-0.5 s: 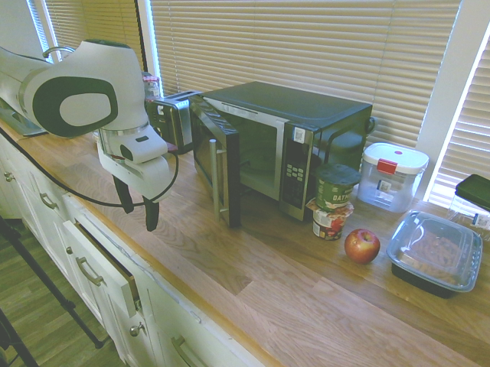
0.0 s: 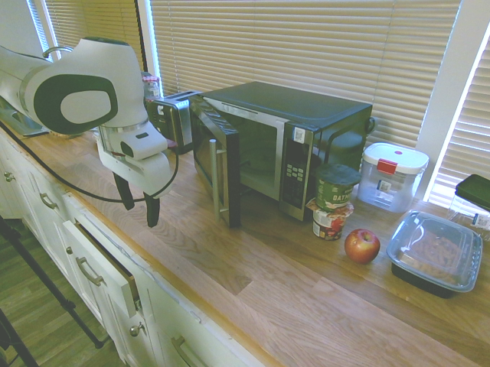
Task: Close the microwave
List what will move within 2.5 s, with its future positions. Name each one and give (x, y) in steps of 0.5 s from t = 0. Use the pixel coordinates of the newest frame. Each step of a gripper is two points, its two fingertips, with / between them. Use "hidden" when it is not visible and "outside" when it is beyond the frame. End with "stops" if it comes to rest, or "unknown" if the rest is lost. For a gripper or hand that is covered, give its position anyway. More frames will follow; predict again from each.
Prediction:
black microwave door: (214, 156) (214, 156) (215, 156) (227, 153) (234, 151) (234, 151)
gripper: (159, 215)/(139, 201) (192, 176)/(173, 165) (211, 164)/(193, 154) (240, 149)/(221, 141) (252, 148)/(233, 139) (235, 156)/(215, 145)

